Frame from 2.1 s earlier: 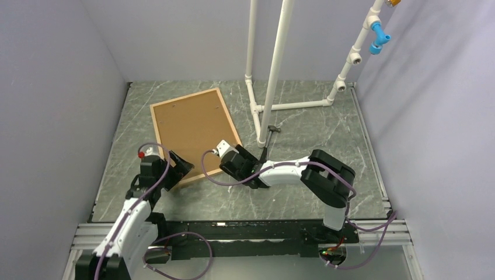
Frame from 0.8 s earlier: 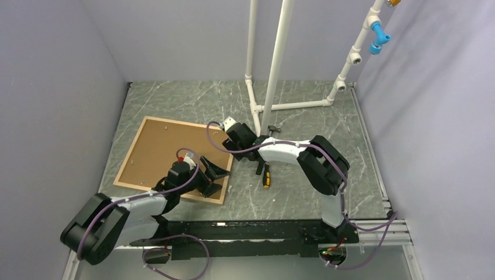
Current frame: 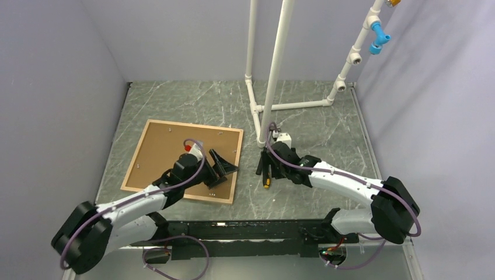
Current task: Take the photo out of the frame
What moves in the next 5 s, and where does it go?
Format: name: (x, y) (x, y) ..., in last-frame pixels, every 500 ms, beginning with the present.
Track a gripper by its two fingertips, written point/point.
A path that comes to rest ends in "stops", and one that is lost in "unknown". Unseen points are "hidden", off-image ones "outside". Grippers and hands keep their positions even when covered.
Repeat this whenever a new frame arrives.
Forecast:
yellow and black screwdriver: (268, 165) (270, 163) (272, 160) (255, 183) (237, 174) (235, 173) (236, 168) (239, 159) (260, 161) (280, 166) (273, 161)
robot's left gripper: (226, 178)/(237, 168) (213, 181)/(226, 173) (205, 186)/(221, 179) (200, 186)/(217, 179) (202, 185)/(219, 178) (199, 186)/(216, 178) (195, 188)/(213, 179) (195, 188)/(212, 180) (197, 186)/(213, 177) (194, 189)/(211, 181) (192, 195)/(208, 185)
robot's right gripper: (264, 171)/(283, 169) (265, 180)/(269, 180) (272, 184)/(276, 184) (256, 198)/(260, 198) (239, 188)/(244, 189) (234, 187)/(238, 188) (233, 183)/(238, 184) (237, 173)/(242, 174) (263, 181)/(268, 181) (280, 178)/(285, 178) (266, 175)/(275, 175)

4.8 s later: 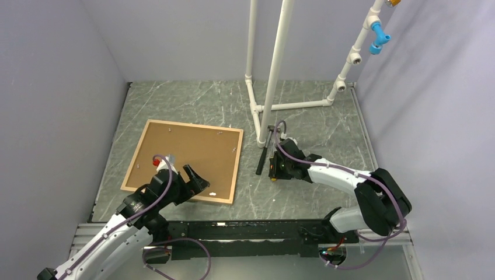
wooden picture frame: (186, 159) (186, 159) (186, 159) (186, 159) (186, 159) (186, 159) (185, 158) (184, 158) (183, 156) (182, 152) (182, 150)
brown backing board: (186, 159) (186, 159) (186, 159) (186, 159) (186, 159) (186, 159) (185, 158) (184, 158) (183, 156) (182, 152) (182, 150)
robot's left gripper: (192, 193)/(208, 183) (190, 202)/(206, 190) (177, 206)/(194, 189) (174, 204)/(189, 185) (172, 203)/(188, 185) (178, 204)/(189, 183) (186, 202)/(189, 180) (189, 200)/(190, 179) (186, 194)/(187, 187) (177, 186)/(178, 181) (174, 181)/(176, 176)
robot's right gripper: (271, 175)/(276, 175) (262, 172)/(281, 172) (225, 202)/(239, 182) (220, 208)/(225, 192) (218, 208)/(223, 193) (219, 203)/(221, 198) (214, 204)/(216, 200) (214, 202)/(215, 199) (210, 200)/(211, 197) (200, 208)/(210, 187) (190, 206)/(200, 183)

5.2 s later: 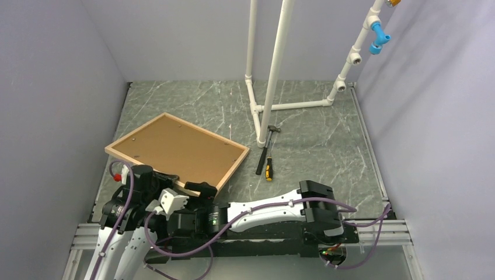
robot's left gripper: (174, 182)/(176, 176) (172, 185)/(174, 180) (170, 186)/(172, 180) (169, 185)/(170, 179) (169, 185)/(171, 179) (161, 179)/(167, 158) (132, 177)/(139, 158) (130, 180)/(139, 161) (130, 180)/(139, 162) (132, 181)/(140, 163) (135, 179)/(143, 162)
robot's right gripper: (195, 203)/(204, 182) (204, 194)/(211, 178) (212, 197)/(225, 175) (204, 193)/(213, 172) (200, 193)/(206, 175) (202, 183)/(204, 176) (208, 180)/(210, 173) (214, 171)/(216, 163) (216, 169)/(218, 161) (220, 159)/(221, 152) (218, 153)/(219, 147)

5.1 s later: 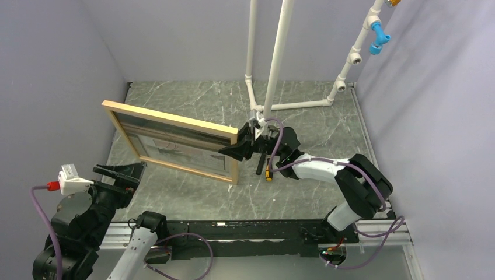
wooden picture frame: (177, 144) (183, 138) (179, 155) (173, 158) (169, 164) (170, 170) (173, 172) (171, 172) (171, 172) (171, 172) (173, 175)
glossy plant photo: (177, 144) (183, 139) (179, 156) (173, 159) (169, 165) (170, 170) (173, 172) stops
robot's left gripper: (135, 178)/(144, 161) (138, 176)/(146, 159) (138, 176)/(146, 160) (138, 176)/(146, 160) (139, 176)/(148, 160) (141, 177)/(150, 160) (141, 177)/(150, 161) (143, 179)/(152, 163) (160, 191)/(173, 176) (166, 200)/(177, 183) (167, 200)/(178, 183)
robot's right gripper: (218, 152)/(218, 146) (222, 143)/(222, 140) (220, 153)/(222, 153) (216, 152)/(218, 152) (213, 156)/(215, 157) (216, 160)/(219, 161) (219, 162)/(226, 162) (219, 155)/(236, 151) (220, 167)/(235, 157) (220, 173)/(235, 170) (224, 171)/(228, 170)

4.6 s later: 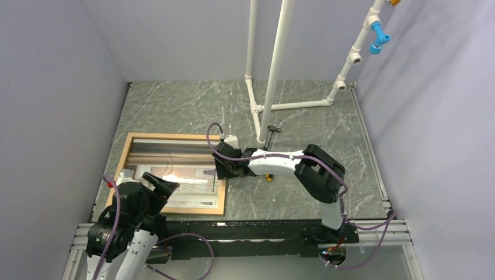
wooden picture frame: (171, 172) (173, 175) (174, 172) (186, 160) (187, 145) (187, 134) (189, 132) (192, 130) (192, 132) (190, 134) (185, 135)
robot's left gripper: (166, 200)/(177, 183) (167, 200)/(178, 183) (165, 199)/(177, 183) (167, 191)/(180, 177) (185, 192)/(192, 176) (190, 190)/(191, 170) (194, 183)/(192, 167) (191, 174)/(191, 174) (191, 181)/(190, 165) (188, 179)/(187, 170) (183, 177)/(183, 170)
robot's right gripper: (221, 174)/(234, 172) (224, 169)/(227, 169) (224, 163)/(227, 162) (237, 145)/(241, 145) (243, 136)/(247, 136) (242, 129)/(247, 130) (246, 134)/(250, 134) (246, 131)/(250, 131) (246, 132)/(250, 132) (244, 133)/(249, 133) (232, 131)/(252, 131)

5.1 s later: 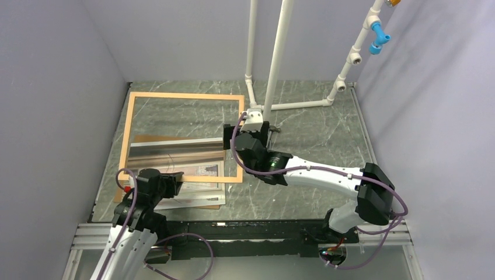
wooden picture frame: (183, 136) (180, 134) (183, 116) (186, 101) stops
robot's left gripper: (181, 179)/(181, 173) (179, 173)/(179, 166) (181, 130)/(181, 124) (183, 133)/(183, 128) (183, 133)/(183, 128) (183, 134)/(183, 128) (178, 135)/(178, 117) (167, 137)/(175, 117) (191, 176)/(211, 168) (189, 181)/(210, 176) (188, 185)/(209, 178)
robot's right gripper: (228, 131)/(253, 128) (245, 135)/(270, 129) (251, 155)/(274, 146) (258, 155)/(281, 147) (259, 154)/(282, 147) (259, 154)/(281, 147) (258, 155)/(280, 148) (250, 159)/(271, 153) (230, 178)/(243, 175) (225, 185)/(234, 188) (224, 184)/(231, 187)

